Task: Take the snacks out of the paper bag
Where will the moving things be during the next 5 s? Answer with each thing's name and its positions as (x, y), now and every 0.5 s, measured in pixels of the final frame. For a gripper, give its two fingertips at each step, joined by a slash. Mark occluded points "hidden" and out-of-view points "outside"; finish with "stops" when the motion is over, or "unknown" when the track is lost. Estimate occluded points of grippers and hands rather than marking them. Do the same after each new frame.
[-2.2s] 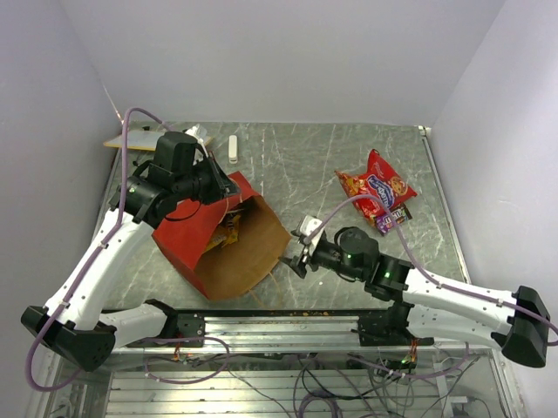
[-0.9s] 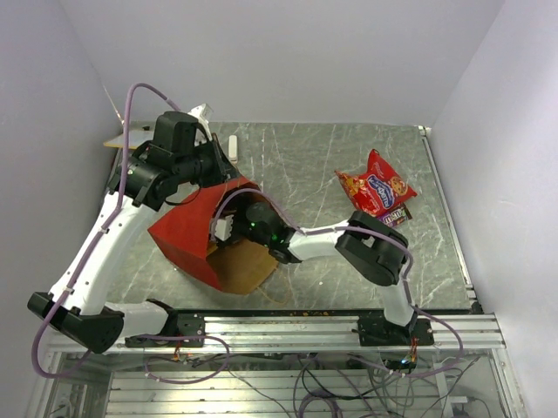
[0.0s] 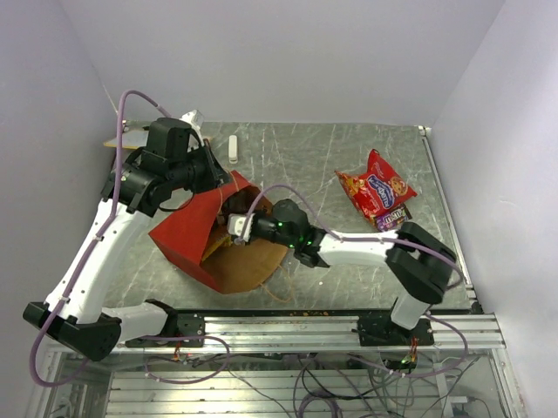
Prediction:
purple candy packet: (228, 222) (267, 211) hidden hidden hidden (404, 233) stops
robot's left gripper: (231, 179)/(231, 179) (230, 178)/(230, 178) (230, 184)/(230, 184) (233, 188)/(233, 188) (235, 188)/(235, 188) (234, 186)/(234, 186) (233, 187)/(233, 187) (232, 189)/(232, 189) (233, 193)/(233, 193) (232, 195)/(232, 195) (231, 198)/(231, 198)
robot's right gripper: (229, 214)/(230, 213) (262, 221)/(262, 220) (331, 163)/(333, 163) (395, 195)/(396, 195) (422, 228)/(422, 228) (421, 227)/(421, 228) (413, 214)/(420, 227) (389, 201)/(406, 216) (332, 201)/(348, 207) (263, 246)/(275, 226) (244, 265)/(244, 237)

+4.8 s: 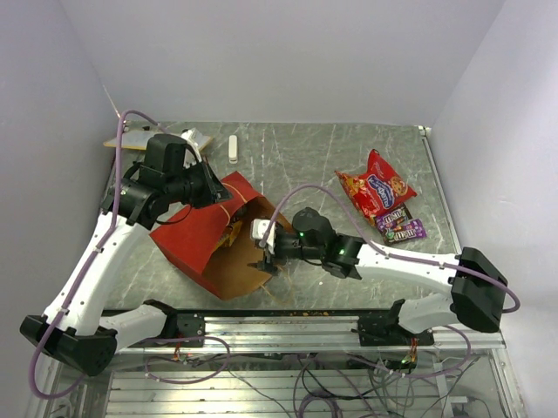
yellow candy packet: (214, 246) hidden hidden hidden hidden hidden (274, 244) (317, 204) (375, 177) (397, 211) (399, 224)
robot's left gripper: (232, 195)/(232, 195) (230, 197)/(230, 197) (227, 197)/(227, 197) (224, 201)/(224, 201) (224, 208)/(224, 208) (228, 211)/(228, 211) (229, 210)/(229, 210) stops
robot's right gripper: (247, 264)/(250, 237) (240, 265)/(234, 240) (225, 259)/(216, 237) (215, 253)/(207, 235) (216, 243)/(215, 240) (233, 239)/(233, 237) (275, 248)/(274, 245) (317, 187)/(318, 186) (391, 190)/(392, 191) (399, 212)/(400, 214) (399, 223)/(399, 227)

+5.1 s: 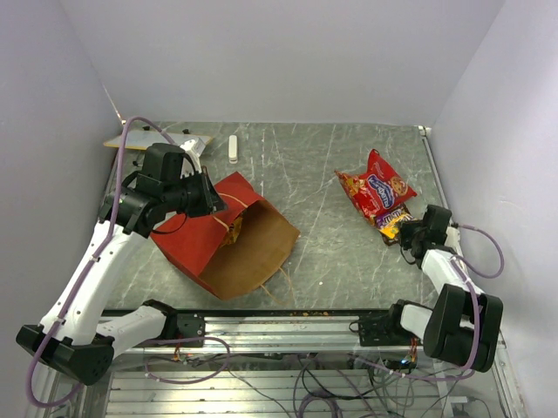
yellow candy packet: (231, 230) (231, 230) (231, 230) (231, 230) (231, 230) (231, 230) hidden hidden (248, 239) (259, 247) (279, 219)
robot's right gripper: (399, 223)/(399, 230) (406, 222)/(414, 242) (335, 229)/(350, 237) (280, 240)/(297, 233) (216, 273)/(242, 255) (221, 242)/(248, 235) (227, 237)/(249, 233) (229, 232)/(234, 231) (247, 240)/(248, 240) (262, 253)/(263, 252) (282, 225)/(283, 224)

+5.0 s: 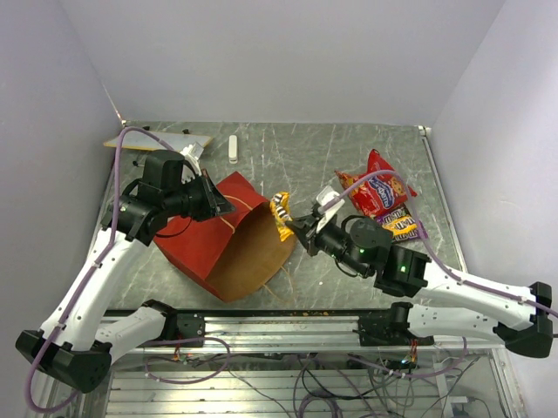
yellow candy packet: (282, 216) (347, 189) (394, 206) (398, 212) (391, 220) hidden hidden (392, 221) stops
robot's right gripper: (287, 221)/(288, 219) (344, 198)/(346, 198) (404, 205)/(405, 206) (400, 206)/(401, 207) (389, 213)/(398, 219) (368, 215)/(377, 221) (312, 237)/(325, 239) (296, 217)/(309, 216) (284, 220)/(297, 214) (261, 244)/(274, 233) (242, 261)/(257, 248)

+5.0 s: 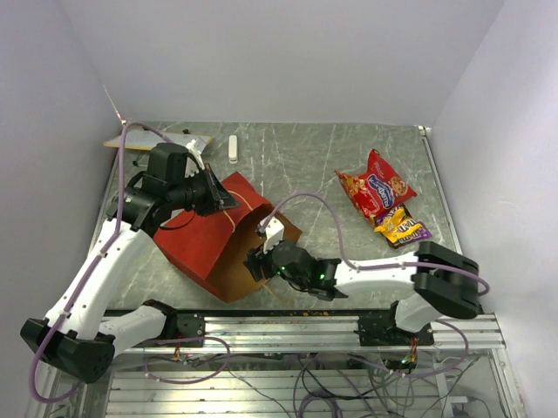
brown snack packet: hidden hidden hidden hidden hidden (233, 235) (259, 231) (291, 215) hidden hidden hidden
robot's left gripper: (239, 203)/(239, 203) (235, 195)/(235, 195) (233, 198)/(233, 198) (230, 200)/(230, 200) (228, 199)/(228, 199) (227, 203)/(227, 203) (227, 205)/(227, 205) (224, 206)/(224, 206) (224, 207)/(224, 207) (225, 208)/(225, 208) (228, 209)/(228, 209)
robot's right gripper: (244, 261)/(259, 249) (220, 252)/(234, 236) (214, 236)/(229, 221) (226, 229)/(233, 222) (235, 231)/(236, 229) (233, 243)/(234, 241) (263, 257)/(264, 255) (292, 228)/(293, 225) (349, 200)/(351, 199) (382, 207)/(385, 206) (383, 211)/(385, 210)

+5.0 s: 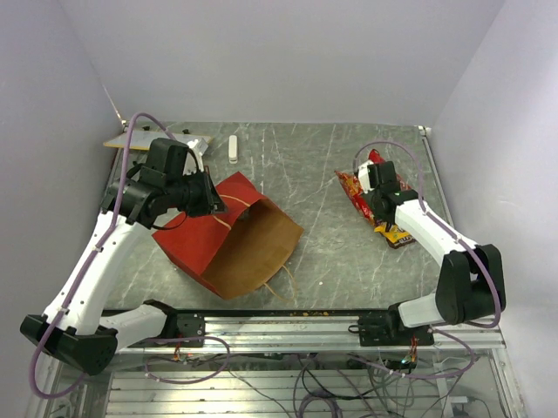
red paper bag: (228, 236) (228, 237) (229, 239) (224, 245) (223, 246) (226, 245) (228, 243) (228, 241) (228, 237) (225, 237) (219, 245)
robot's left gripper: (228, 209)/(228, 209) (230, 212)/(230, 212) (235, 215)/(235, 215) (223, 235)/(223, 235) (232, 222)/(232, 222) (251, 220)/(251, 220) (262, 216)/(262, 216) (265, 211)/(265, 211) (250, 208)/(250, 208) (240, 210)/(240, 210) (221, 221)/(221, 221)
robot's right gripper: (384, 210)/(386, 209) (379, 216)/(390, 210) (350, 206)/(363, 203) (325, 203)/(341, 201) (286, 237)/(301, 230) (284, 244)/(301, 239) (278, 260)/(297, 256) (257, 262)/(273, 249) (228, 272)/(239, 251) (210, 265)/(222, 240) (232, 267)/(236, 241)

